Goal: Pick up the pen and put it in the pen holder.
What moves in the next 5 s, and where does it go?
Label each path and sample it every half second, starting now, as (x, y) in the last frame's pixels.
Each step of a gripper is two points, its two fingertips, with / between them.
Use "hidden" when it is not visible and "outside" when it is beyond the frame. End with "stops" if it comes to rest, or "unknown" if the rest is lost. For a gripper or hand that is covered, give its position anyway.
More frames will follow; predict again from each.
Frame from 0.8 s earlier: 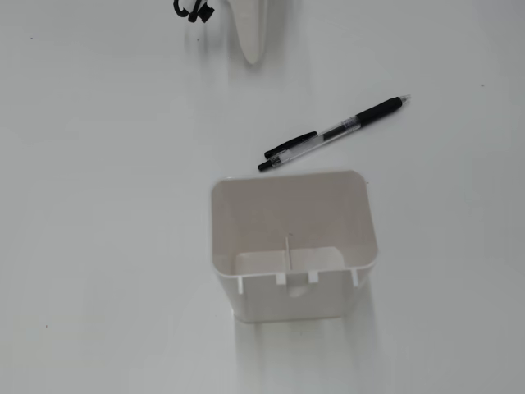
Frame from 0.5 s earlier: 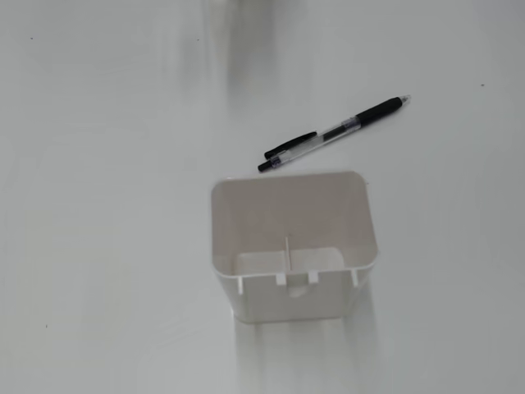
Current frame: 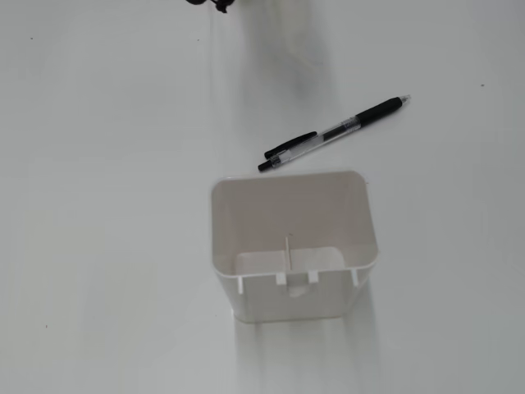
black and clear pen: (335, 133) (337, 136) (339, 139) (341, 141) (341, 141) (341, 143) (340, 141) (327, 122) (247, 42) (199, 57) (185, 91)
white robot gripper: outside outside outside (322, 121)/(330, 132) (342, 126)/(359, 151) (342, 135)/(362, 165) (335, 144)/(345, 155) (321, 127)/(330, 136) (246, 47)/(256, 52) (208, 73)/(222, 68) (198, 108)/(217, 102)

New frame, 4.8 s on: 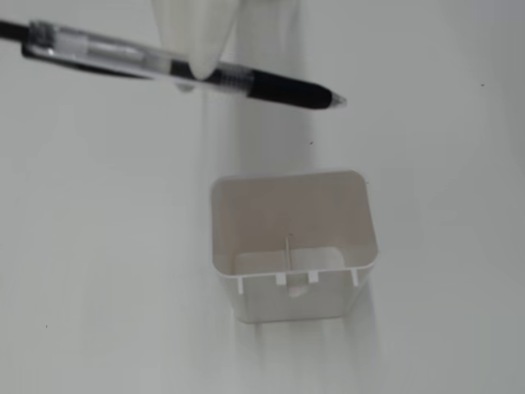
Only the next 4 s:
black and clear pen: (170, 66) (209, 130) (248, 194) (260, 227) (267, 234) stops
white robot gripper: (185, 89)/(202, 78) (218, 137)/(240, 139) (250, 184)/(277, 200) (235, 198)/(260, 201) (221, 196)/(249, 200) outside outside (244, 72)/(252, 70) (245, 70)/(253, 68)

